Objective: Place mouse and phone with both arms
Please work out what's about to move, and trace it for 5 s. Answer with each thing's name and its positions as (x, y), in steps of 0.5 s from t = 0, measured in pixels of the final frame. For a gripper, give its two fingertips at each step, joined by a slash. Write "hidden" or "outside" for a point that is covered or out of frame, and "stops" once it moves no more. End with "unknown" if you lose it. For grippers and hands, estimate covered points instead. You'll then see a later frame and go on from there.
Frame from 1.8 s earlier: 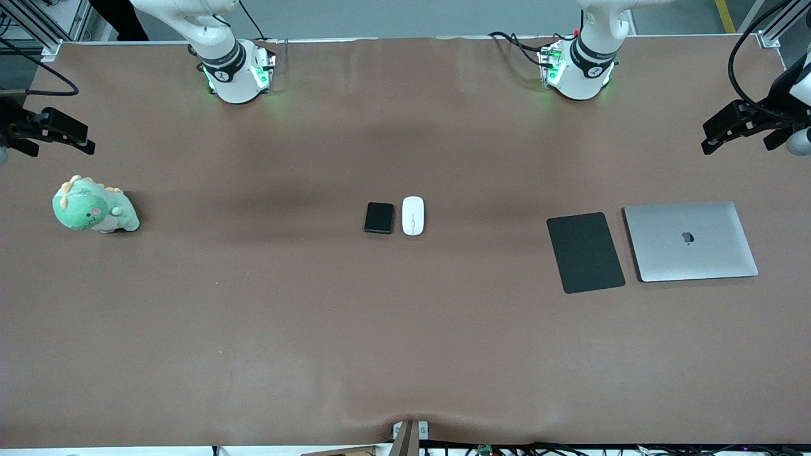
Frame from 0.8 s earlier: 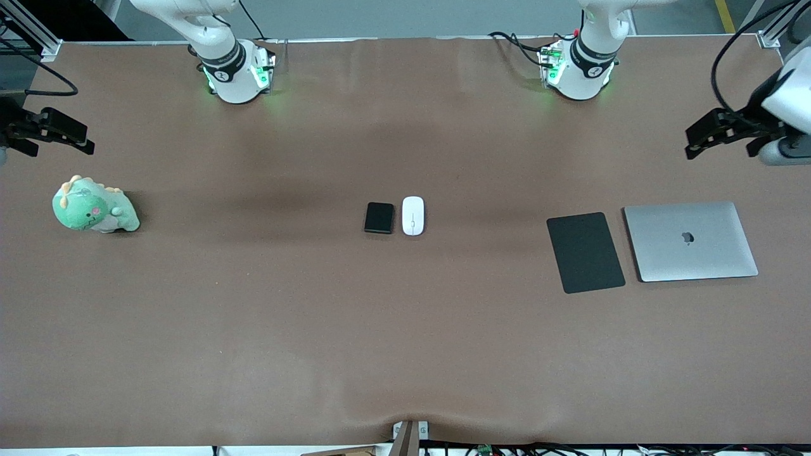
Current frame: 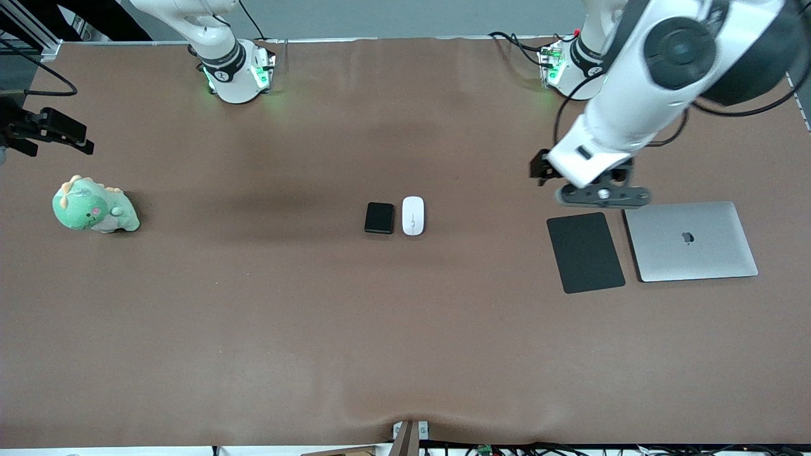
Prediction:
white computer mouse: (413, 215) hidden hidden hidden hidden (413, 215) (413, 215) (430, 221) (480, 236) hidden (590, 244)
robot's left gripper: (540, 182)/(588, 184) (455, 203)/(496, 203) (415, 215)/(452, 212) (403, 219)/(436, 215) (398, 217)/(431, 214) (399, 216)/(429, 214) (402, 214)/(422, 213) (414, 218)/(436, 217) (466, 231)/(491, 230) (523, 238)/(549, 236) (566, 237)/(593, 235)
robot's right gripper: (39, 152)/(91, 150) (39, 152)/(91, 150) (41, 153)/(92, 151) (57, 165)/(107, 163) (85, 186)/(134, 180) (123, 206)/(169, 197) (159, 213)/(203, 201) (198, 203)/(241, 193) (248, 196)/(289, 192) (294, 203)/(332, 202) (336, 206)/(372, 206)

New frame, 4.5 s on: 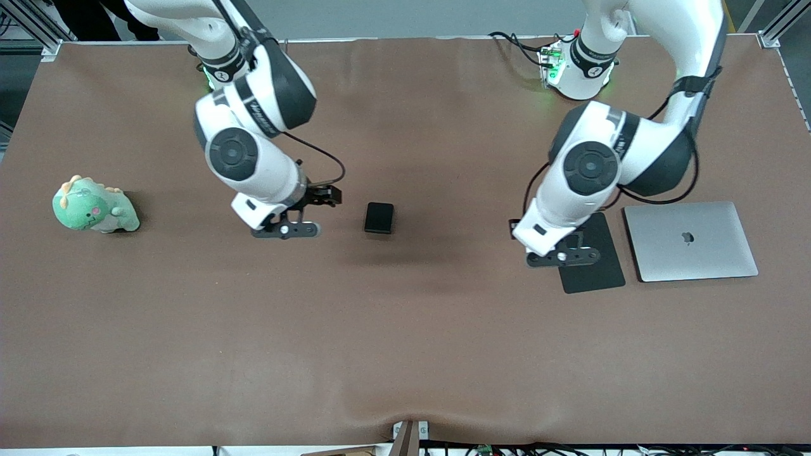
small black phone: (379, 218) (379, 218) (379, 218) (379, 218) (379, 218) (379, 218) (379, 218) (379, 218) (377, 218) (368, 218) (337, 219)
robot's left gripper: (523, 238)/(549, 236) (566, 237)/(593, 235) (581, 244)/(605, 244) (574, 249)/(596, 248) (576, 251)/(598, 249) (574, 252)/(595, 250) (576, 251)/(598, 249) (576, 249)/(597, 247) (574, 250)/(598, 247) (581, 263)/(616, 259) (646, 227)/(694, 220)
robot's right gripper: (294, 203)/(332, 202) (336, 206)/(372, 206) (346, 212)/(380, 212) (353, 220)/(386, 222) (357, 220)/(389, 224) (360, 220)/(391, 225) (364, 215)/(395, 221) (366, 214)/(397, 220) (369, 216)/(394, 221) (355, 213)/(381, 220) (326, 214)/(353, 222)

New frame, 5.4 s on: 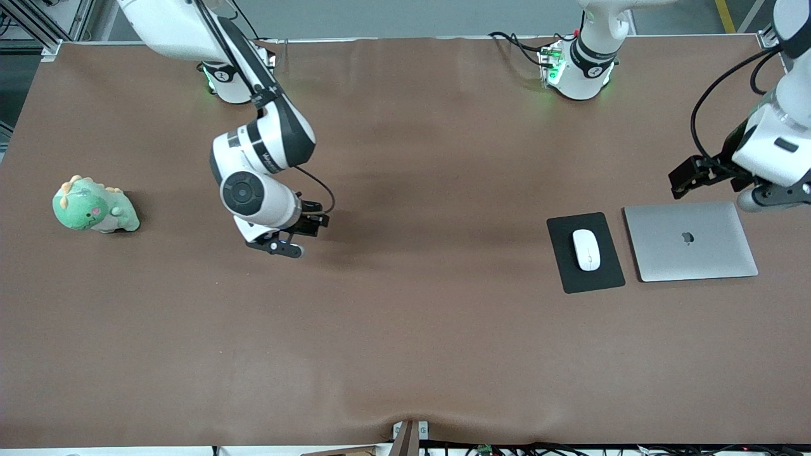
small black phone: (307, 219) (266, 219) (226, 219) (192, 220) (178, 221) stops
robot's left gripper: (677, 195)/(731, 188) (693, 162)/(750, 159) (687, 138)/(745, 138) (685, 130)/(744, 130) (691, 130)/(749, 129) (691, 130)/(750, 129) (690, 130)/(749, 130) (693, 131)/(752, 130) (704, 133)/(762, 130) (698, 134)/(757, 132) (680, 138)/(738, 139)
robot's right gripper: (293, 215)/(321, 221) (262, 215)/(289, 219) (216, 218)/(243, 220) (176, 218)/(203, 217) (162, 224)/(188, 222) (165, 223)/(190, 222) (165, 220)/(193, 219) (155, 217)/(186, 216) (130, 221)/(163, 216) (96, 222)/(135, 216) (62, 216)/(107, 209)

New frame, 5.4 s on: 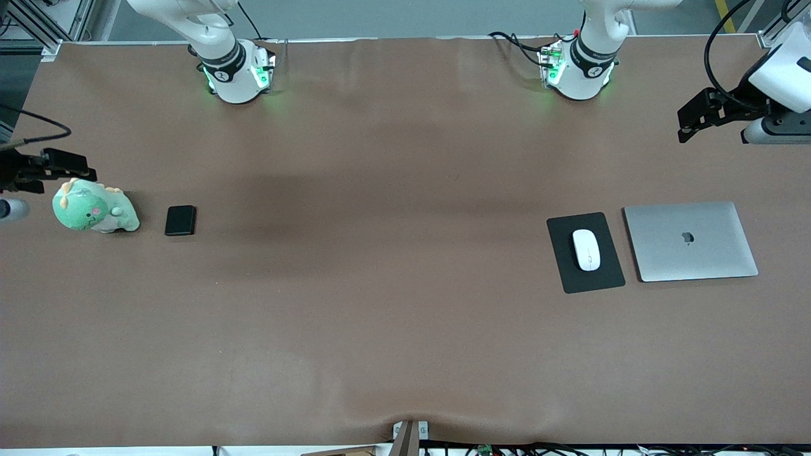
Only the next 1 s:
robot's right gripper: (45, 187)/(94, 175) (44, 151)/(97, 148) (59, 138)/(109, 134)

